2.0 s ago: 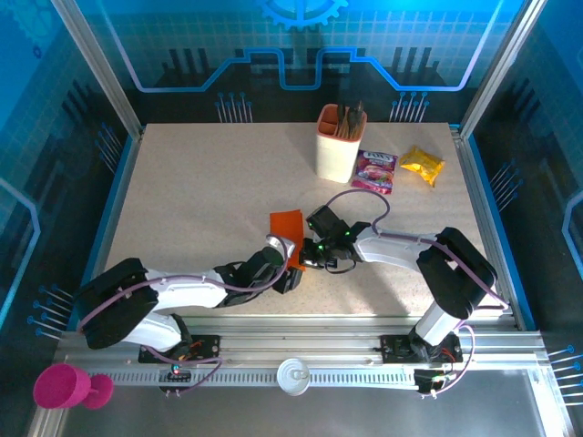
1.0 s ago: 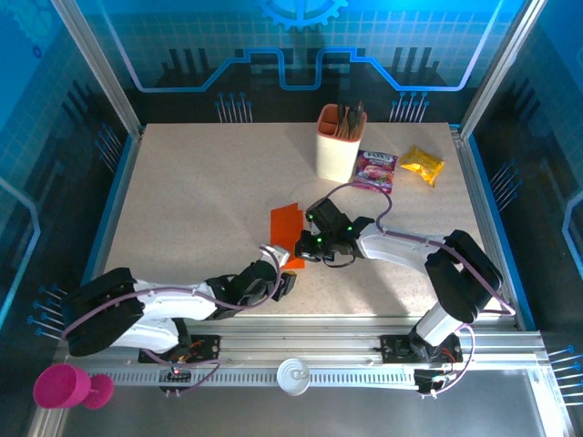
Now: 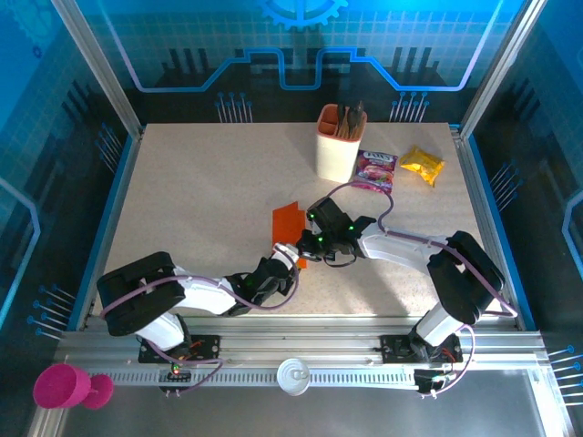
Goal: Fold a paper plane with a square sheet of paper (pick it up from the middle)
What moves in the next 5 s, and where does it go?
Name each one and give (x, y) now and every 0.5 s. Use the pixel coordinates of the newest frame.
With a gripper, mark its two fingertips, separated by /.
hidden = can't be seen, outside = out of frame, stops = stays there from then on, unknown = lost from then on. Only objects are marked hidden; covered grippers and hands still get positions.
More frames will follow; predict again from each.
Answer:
orange folded paper: (290, 238) (295, 238) (300, 238) (302, 239) (303, 239) (303, 239) (302, 238) (304, 240) (306, 243) (309, 246) (313, 247)
robot's left gripper: (286, 258)/(295, 264) (290, 259)/(292, 261) (296, 258)/(296, 258) (296, 261)/(296, 261) (296, 257)/(303, 262) (298, 255)/(308, 263) (302, 255)/(309, 260) (306, 257)/(307, 258) (308, 260)/(309, 260) (313, 267)/(313, 268) (315, 269)/(316, 270)
robot's right gripper: (298, 254)/(298, 254) (298, 254)/(298, 254) (309, 237)/(316, 240) (305, 237)/(317, 243) (298, 243)/(309, 248) (297, 241)/(307, 246) (296, 242)/(306, 247) (295, 243)/(306, 248) (309, 233)/(322, 241) (313, 223)/(313, 223) (313, 235)/(313, 235)

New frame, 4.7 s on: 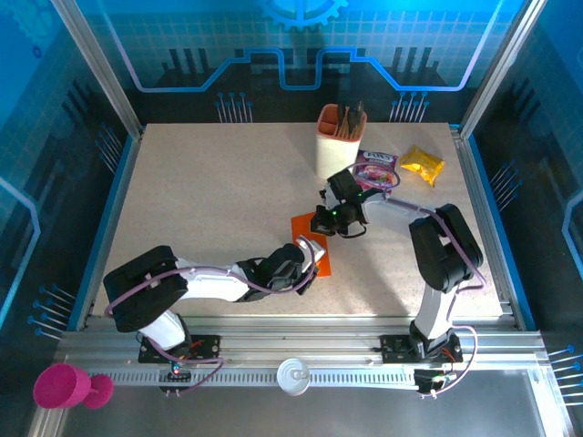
robot's left gripper: (315, 267)/(315, 267) (317, 266)/(317, 267) (314, 260)/(314, 260) (309, 255)/(310, 255) (304, 259)/(304, 259) (308, 254)/(308, 254) (310, 257)/(311, 257) (311, 257)/(311, 257) (312, 255)/(312, 255) (311, 254)/(315, 257) (303, 243)/(316, 250)
robot's right gripper: (312, 231)/(312, 231) (316, 237)/(316, 237) (317, 237)/(317, 237) (317, 237)/(317, 237) (317, 237)/(317, 237) (317, 237)/(317, 237) (316, 234)/(320, 236) (322, 227)/(337, 236) (319, 243)/(335, 255) (312, 240)/(327, 253) (310, 237)/(324, 251)

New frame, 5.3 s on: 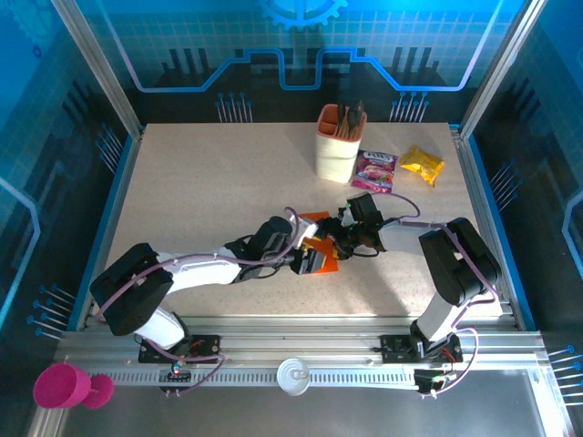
robot's left gripper: (312, 249)/(324, 257) (323, 257)/(335, 268) (324, 257)/(336, 269) (328, 255)/(335, 263) (332, 259)/(332, 259) (333, 261)/(333, 262) (332, 263)/(332, 264) (333, 264)/(333, 264) (328, 259)/(328, 260) (319, 254)/(319, 254) (315, 248)/(315, 249)
robot's right gripper: (310, 236)/(324, 250) (310, 237)/(323, 250) (310, 237)/(323, 250) (310, 237)/(323, 250) (310, 237)/(323, 250) (313, 236)/(327, 250) (325, 228)/(338, 236) (329, 228)/(329, 229) (327, 236)/(328, 236) stops

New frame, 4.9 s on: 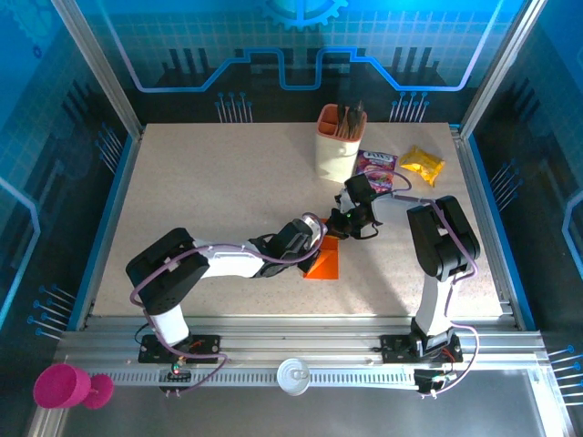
robot's left gripper: (315, 249)/(315, 249) (312, 247)/(312, 247) (311, 248)/(311, 248) (310, 250)/(310, 250) (309, 249)/(310, 250) (308, 248)/(308, 248) (308, 248)/(308, 248) (307, 248)/(307, 248) (303, 233)/(311, 237) (315, 256)/(315, 257) (312, 261)/(313, 261)
robot's right gripper: (326, 235)/(326, 235) (326, 235)/(326, 235) (326, 235)/(326, 235) (326, 235)/(326, 235) (329, 224)/(329, 224) (320, 245)/(320, 245) (320, 253)/(320, 253) stops

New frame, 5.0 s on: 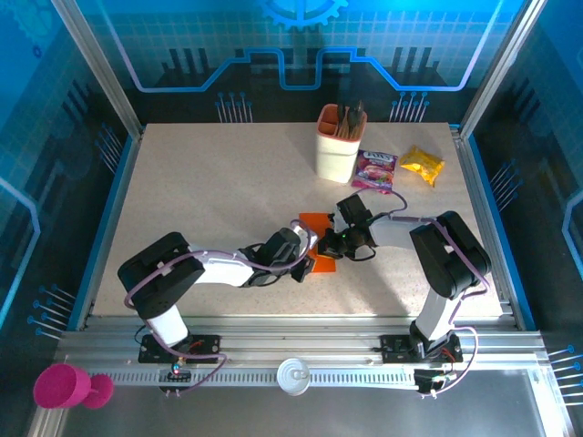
orange folded paper: (317, 243) (318, 242) (317, 241) (319, 240) (322, 240) (333, 232) (322, 235) (317, 239) (321, 239) stops
robot's right gripper: (319, 254)/(319, 254) (320, 252)/(320, 252) (317, 245)/(317, 245) (311, 255)/(311, 255) (318, 250)/(319, 250) (332, 239)/(332, 239) (321, 242)/(321, 242) (315, 247)/(315, 248) (318, 244)/(322, 247) (325, 237)/(333, 242) (346, 232)/(354, 238)

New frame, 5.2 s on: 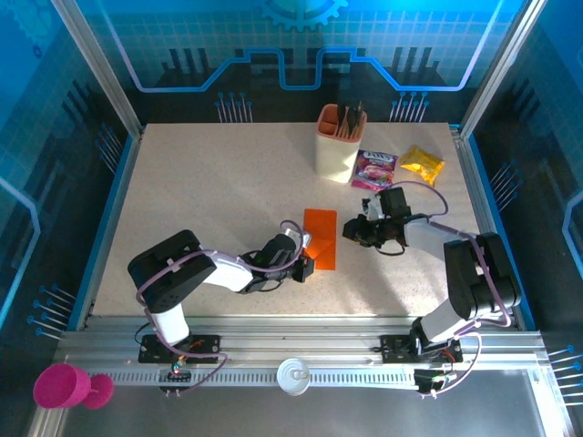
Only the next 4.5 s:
robot's left gripper: (313, 264)/(314, 264) (313, 268)/(313, 268) (304, 245)/(305, 245) (307, 250)/(307, 250) (307, 245)/(307, 245) stops
robot's right gripper: (342, 235)/(346, 237) (319, 248)/(319, 249) (319, 248)/(319, 248) (318, 248)/(319, 248) (318, 248)/(319, 248) (322, 242)/(328, 244) (330, 254)/(338, 257) (323, 255)/(332, 257) (311, 260)/(321, 262) (314, 253)/(323, 257)

